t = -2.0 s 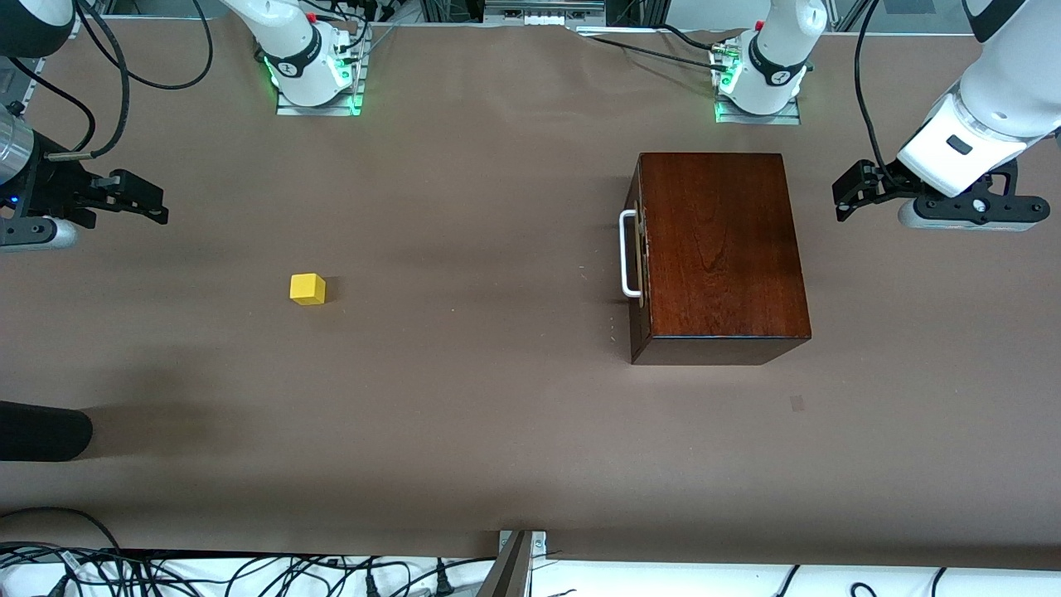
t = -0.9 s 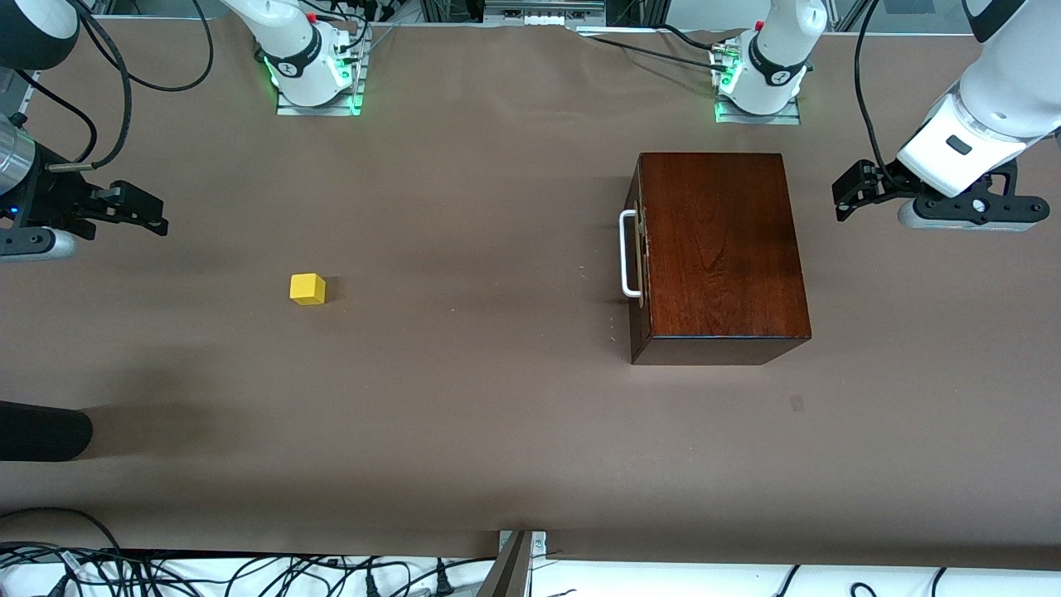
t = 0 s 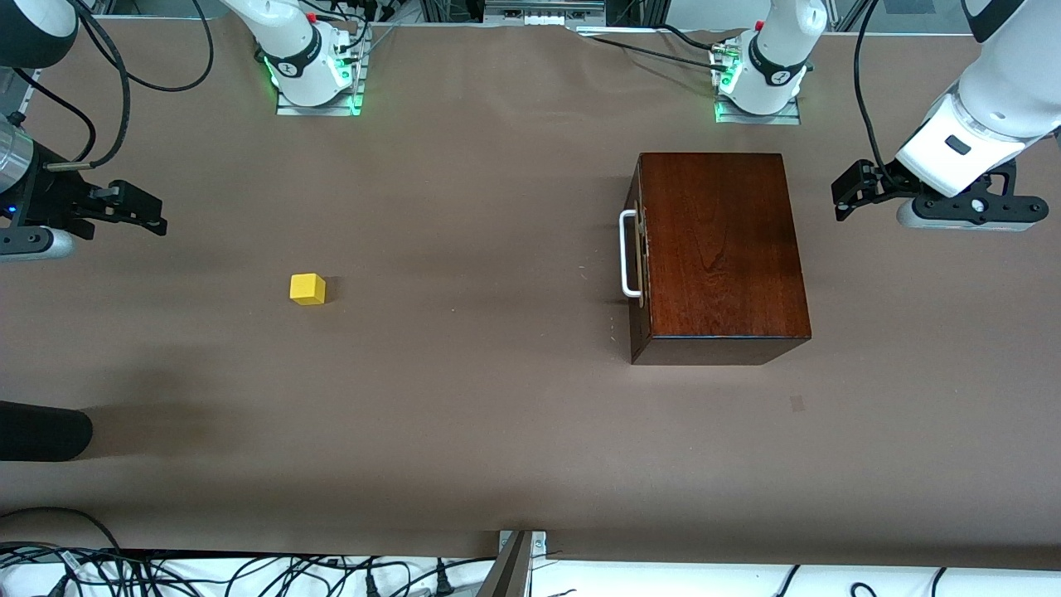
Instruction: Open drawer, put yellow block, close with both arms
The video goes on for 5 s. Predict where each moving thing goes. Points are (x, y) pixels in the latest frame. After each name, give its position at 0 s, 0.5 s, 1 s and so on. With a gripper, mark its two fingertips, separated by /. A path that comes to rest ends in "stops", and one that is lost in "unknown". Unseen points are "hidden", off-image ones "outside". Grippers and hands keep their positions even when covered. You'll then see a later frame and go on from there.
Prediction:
robot's left gripper: (840, 213)/(908, 216) (840, 213)/(908, 216) (840, 212)/(908, 215) (840, 212)/(908, 215) (811, 202)/(878, 209) (694, 184)/(751, 204) (593, 181)/(642, 213) (590, 214)/(633, 249) (597, 250)/(648, 263) (591, 258)/(640, 265) (593, 266)/(639, 271)

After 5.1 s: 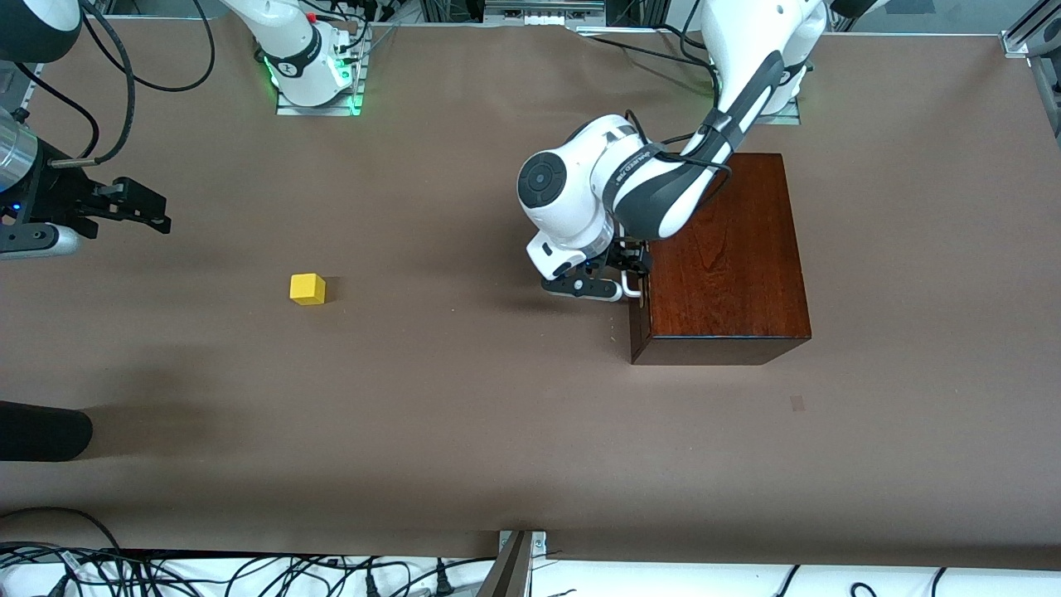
yellow block: (307, 289) (307, 289) (307, 289) (307, 289) (307, 289) (307, 289) (307, 289) (307, 289) (307, 289) (314, 288) (340, 284)
wooden drawer with white handle: (705, 254) (698, 254) (687, 254) (668, 254) (651, 254) stops
robot's left gripper: (592, 267)/(638, 271) (580, 269)/(625, 270) (562, 270)/(607, 269) (540, 264)/(586, 264) (511, 253)/(558, 254) (531, 246)/(583, 242) (651, 264)/(711, 247) (749, 242)/(818, 239) (879, 219)/(950, 227) (882, 212)/(952, 219) (881, 212)/(952, 219)
robot's right gripper: (98, 231)/(165, 227) (97, 231)/(164, 226) (113, 231)/(180, 225) (114, 232)/(180, 226) (158, 240)/(216, 234) (211, 272)/(263, 267) (244, 285)/(290, 281) (268, 290)/(311, 285) (283, 294)/(324, 289) (297, 293)/(321, 290) (312, 290)/(337, 285)

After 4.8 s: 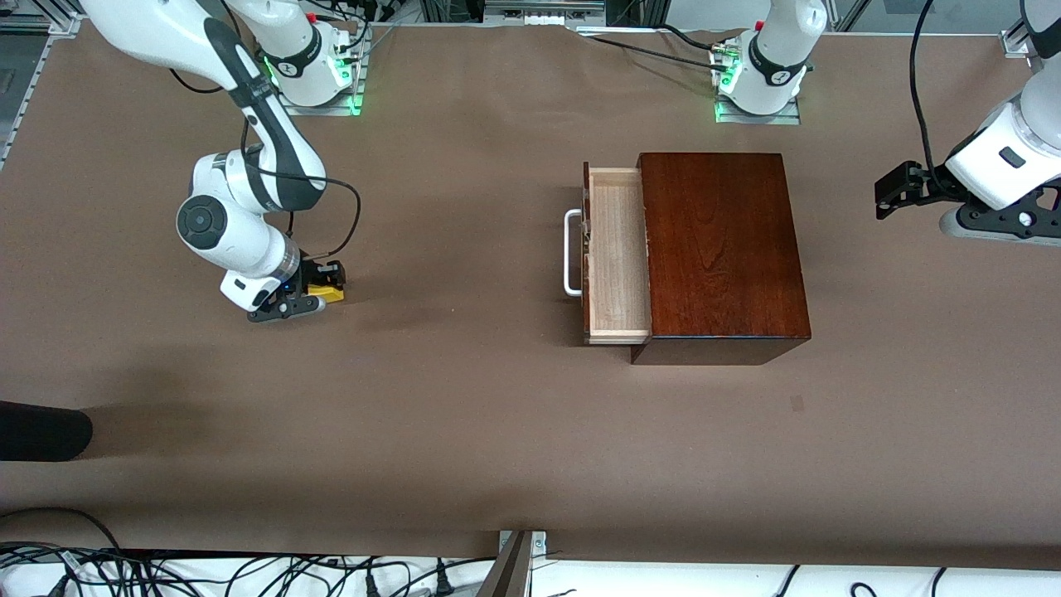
yellow block: (327, 287) (373, 276) (452, 256) (537, 235) (579, 193) (606, 187) (612, 198) (615, 210) (614, 216) stops
robot's right gripper: (312, 292)/(337, 286) (346, 284)/(372, 274) (434, 265)/(458, 245) (533, 244)/(549, 221) (576, 202)/(586, 178) (608, 195)/(614, 173) (609, 208)/(611, 185) (616, 222)/(617, 200) (617, 227)/(617, 204) (610, 229)/(610, 206) (608, 230)/(608, 207)

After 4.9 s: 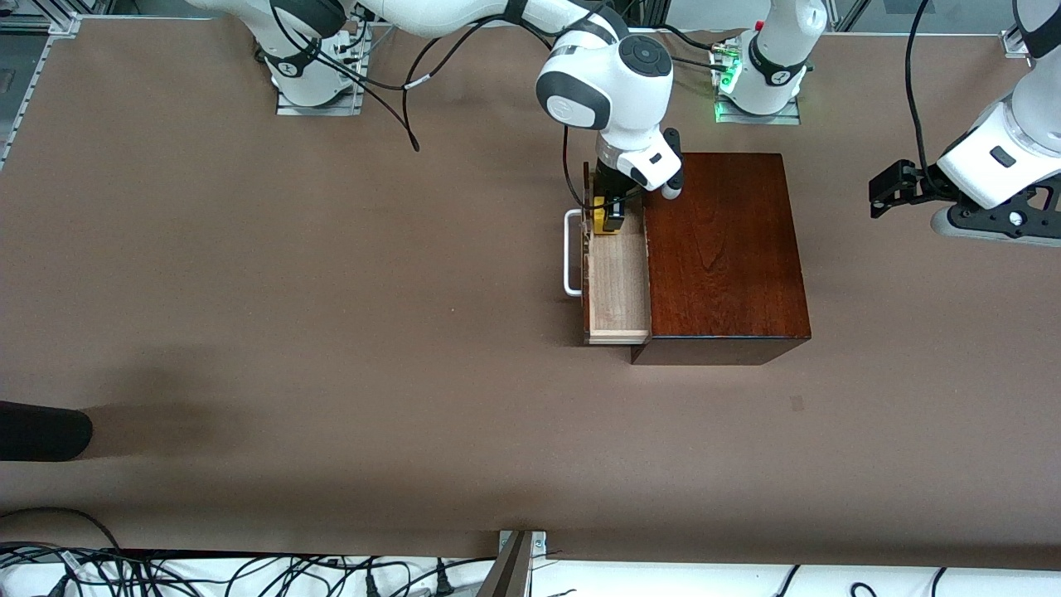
wooden drawer with white handle: (648, 254) (648, 254) (648, 254) (648, 254) (648, 254) (648, 254) (648, 254) (651, 254) (680, 254) (699, 254) (705, 254)
robot's left gripper: (876, 210)/(946, 218) (876, 210)/(946, 218) (876, 210)/(946, 218) (858, 197)/(924, 205) (784, 141)/(839, 161) (661, 170)/(707, 206) (548, 198)/(577, 246) (529, 233)/(530, 280) (569, 238)/(562, 283) (616, 243)/(613, 289) (598, 232)/(597, 281)
robot's right gripper: (608, 230)/(608, 207) (606, 236)/(606, 206) (615, 232)/(617, 193) (563, 232)/(586, 190) (403, 300)/(457, 258) (243, 277)/(314, 242) (135, 242)/(204, 224) (66, 224)/(132, 216) (90, 226)/(156, 215) (106, 223)/(172, 215) (106, 219)/(172, 211)

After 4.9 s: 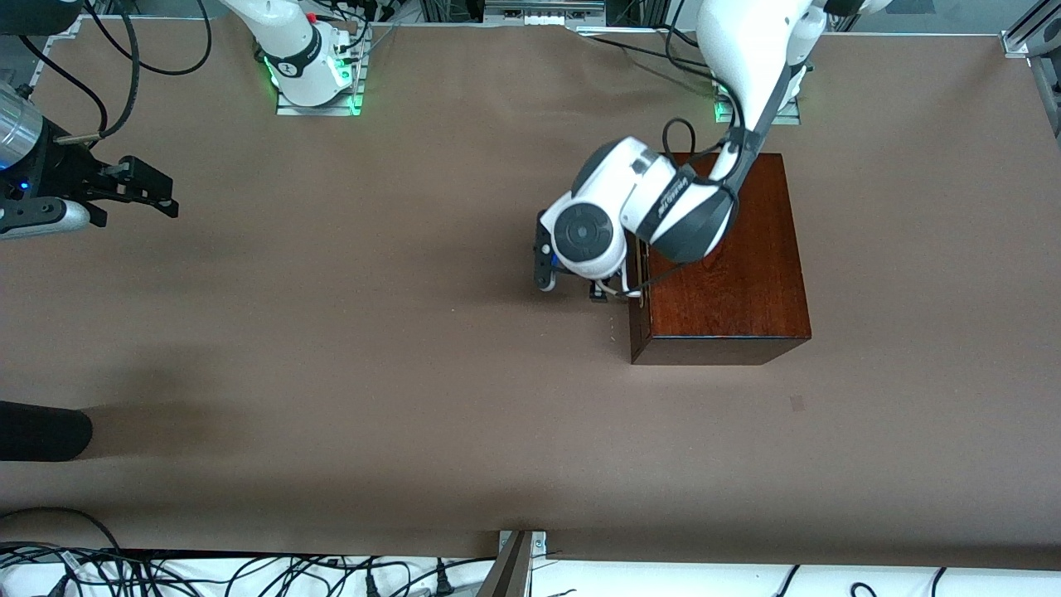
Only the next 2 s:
robot's left gripper: (605, 237)/(603, 285) (646, 232)/(666, 285) (782, 230)/(833, 279) (823, 249)/(894, 268) (862, 239)/(929, 242)

